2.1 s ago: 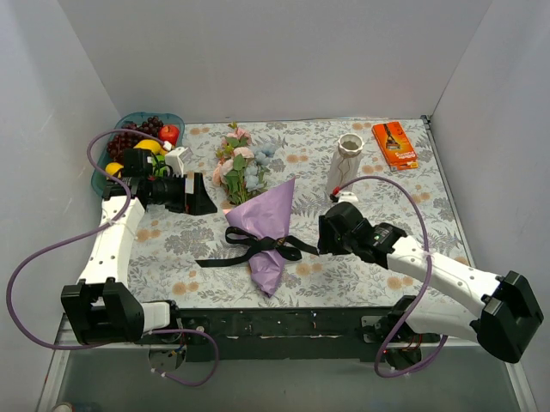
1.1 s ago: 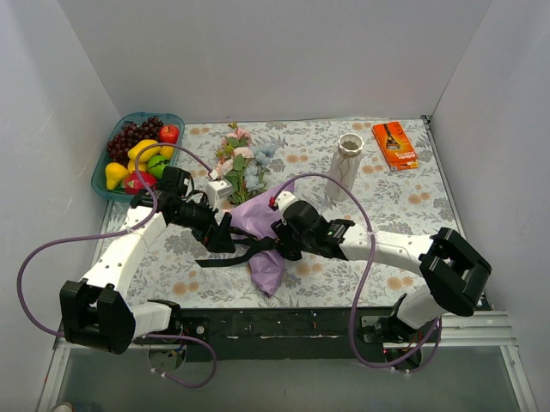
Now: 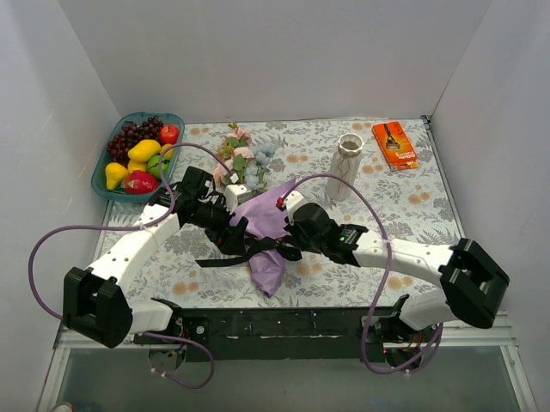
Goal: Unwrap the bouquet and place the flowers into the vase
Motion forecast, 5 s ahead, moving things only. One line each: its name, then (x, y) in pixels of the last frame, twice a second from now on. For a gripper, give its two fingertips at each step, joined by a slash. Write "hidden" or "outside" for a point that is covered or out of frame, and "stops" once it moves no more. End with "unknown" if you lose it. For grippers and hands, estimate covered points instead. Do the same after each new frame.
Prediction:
robot's left gripper: (232, 235)/(246, 252) (230, 249)/(240, 263) (226, 257)/(238, 281) (231, 253)/(240, 276) (239, 255)/(241, 258) (236, 244)/(237, 245) (234, 249)/(234, 250) stops
robot's right gripper: (295, 232)/(295, 232) (300, 238)/(305, 235) (304, 241)/(311, 236) (304, 240)/(311, 235) (310, 241)/(317, 236) (312, 249)/(320, 242) (291, 241)/(303, 227) (285, 230)/(295, 215) (292, 238)/(301, 223) (287, 245)/(294, 230) (279, 240)/(284, 226)

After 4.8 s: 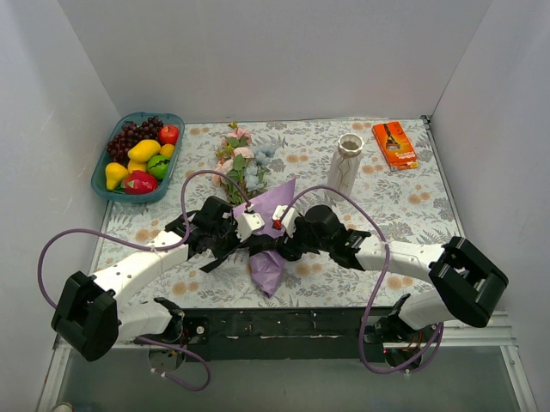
black ribbon: (260, 247) (260, 247) (261, 246) (263, 241) (250, 250) (243, 256) stops
robot's left gripper: (233, 250)/(234, 252) (233, 251)/(234, 252) (234, 247)/(235, 248) (215, 235)/(216, 236) (145, 223)/(147, 223) (125, 201)/(155, 210) (212, 193)/(226, 209) (233, 201)/(243, 215) (244, 203)/(246, 206) (245, 196)/(251, 207) (244, 210)/(247, 215)
robot's right gripper: (281, 243)/(288, 228) (278, 239)/(280, 232) (280, 233)/(280, 233) (315, 223)/(315, 223) (366, 224)/(366, 224) (358, 215)/(359, 214) (305, 219)/(318, 212) (306, 230)/(318, 223) (308, 231)/(319, 224) (314, 229)/(326, 223) (316, 233)/(327, 227)

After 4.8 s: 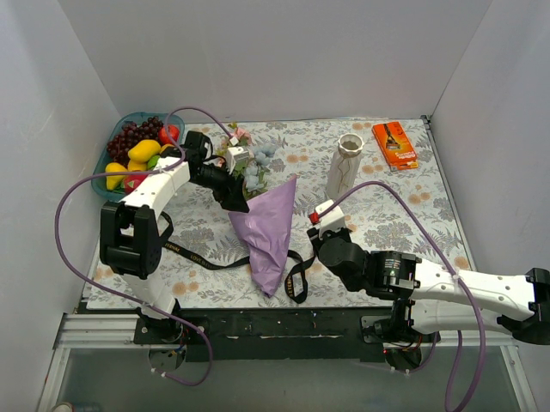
purple and pink wrapping paper: (265, 230) (265, 224) (268, 227) (275, 230) (284, 222) (300, 223) (312, 237) (309, 240) stops
robot's left gripper: (244, 200)/(250, 210) (245, 215)/(245, 216) (262, 203)/(263, 204) (276, 182)/(286, 201) (197, 155)/(219, 162) (203, 180)/(223, 187) (247, 183)/(259, 195) (277, 163)/(284, 177) (290, 179)/(296, 189) (302, 187)/(303, 191) (298, 191)/(298, 191)
robot's right gripper: (315, 233)/(326, 227) (316, 234)/(327, 228) (316, 234)/(327, 228) (315, 236)/(328, 229) (284, 249)/(298, 236) (237, 240)/(249, 227) (303, 209)/(325, 200) (333, 207)/(357, 199) (324, 214)/(347, 205) (328, 215)/(351, 206) (330, 215)/(353, 206)

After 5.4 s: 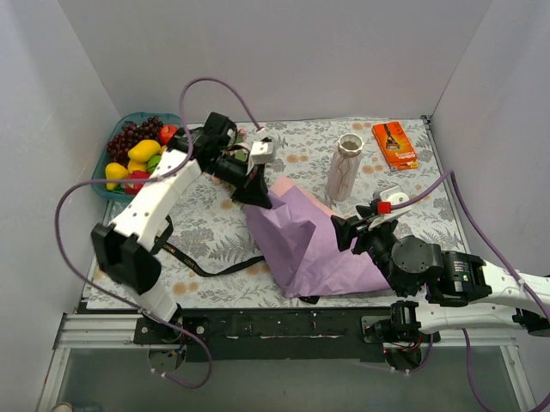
purple and pink wrapping paper: (312, 245) (307, 251) (304, 253) (301, 254) (294, 255) stops
robot's left gripper: (273, 206)/(273, 207) (237, 224)/(237, 225) (201, 236)/(206, 251) (171, 215)/(200, 233) (107, 123)/(151, 116) (172, 148)/(204, 148) (202, 207)/(221, 215) (234, 223)/(249, 234) (251, 225)/(259, 242) (260, 246)/(260, 266) (249, 274)/(238, 299)
robot's right gripper: (332, 215)/(355, 206) (313, 217)/(337, 205) (292, 201)/(313, 191) (290, 203)/(309, 193) (259, 234)/(274, 218) (282, 198)/(300, 187) (294, 211)/(310, 201) (299, 204)/(315, 191) (305, 199)/(323, 185) (314, 195)/(334, 180) (312, 203)/(331, 189)

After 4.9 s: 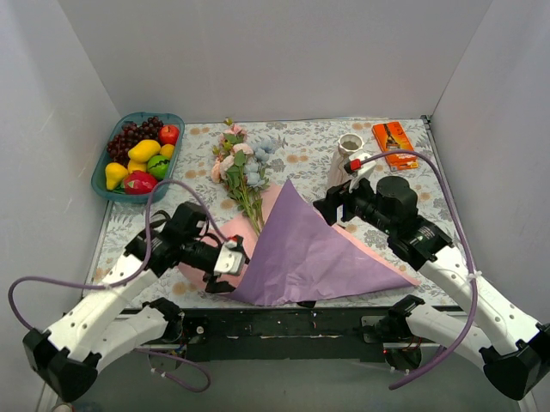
purple and pink wrapping paper: (292, 255) (290, 257) (288, 260) (287, 266) (287, 281) (287, 297) stops
pale pink rose stem: (247, 196) (247, 196) (247, 196) (247, 196) (247, 196) (247, 196) (247, 196) (247, 196) (245, 197) (234, 199) (213, 166)
robot's left gripper: (252, 265)/(244, 291) (237, 288)/(224, 301) (243, 254)/(232, 278) (226, 200)/(241, 233) (222, 177)/(247, 201) (203, 173)/(231, 182) (188, 193)/(213, 194) (183, 205)/(210, 205) (183, 207)/(209, 208) (183, 210)/(209, 211) (184, 205)/(211, 207)
robot's right gripper: (314, 201)/(334, 188) (310, 198)/(330, 184) (302, 219)/(313, 204) (310, 281)/(314, 265) (311, 294)/(317, 278) (281, 210)/(307, 190) (258, 206)/(271, 195) (247, 214)/(257, 205) (246, 220)/(253, 215) (245, 216)/(245, 216) (228, 188)/(228, 188)

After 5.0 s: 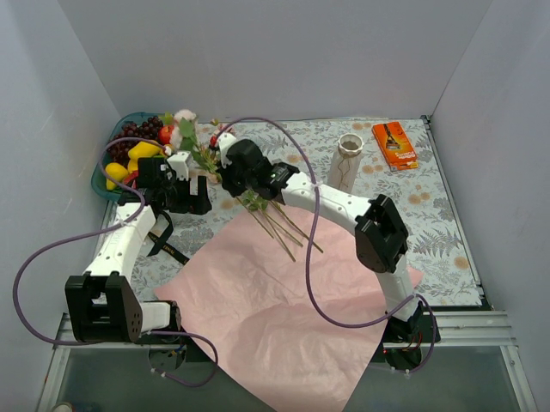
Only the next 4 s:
pale pink rose stem: (212, 165) (271, 52) (343, 39) (361, 50) (359, 72) (353, 94) (348, 116) stops
robot's left gripper: (184, 203)/(211, 206) (187, 178)/(212, 183) (189, 185)/(214, 189) (190, 187)/(215, 192) (191, 190)/(215, 195) (192, 191)/(215, 196) (192, 191)/(216, 196) (191, 192)/(215, 196) (185, 198)/(209, 202)
robot's right gripper: (225, 184)/(225, 184) (270, 81)/(270, 81) (341, 65)/(341, 65) (364, 71)/(364, 71) (354, 92)/(354, 92) (346, 118)/(363, 111) (308, 155)/(319, 146) (255, 183)/(261, 178) (251, 199)/(254, 196)

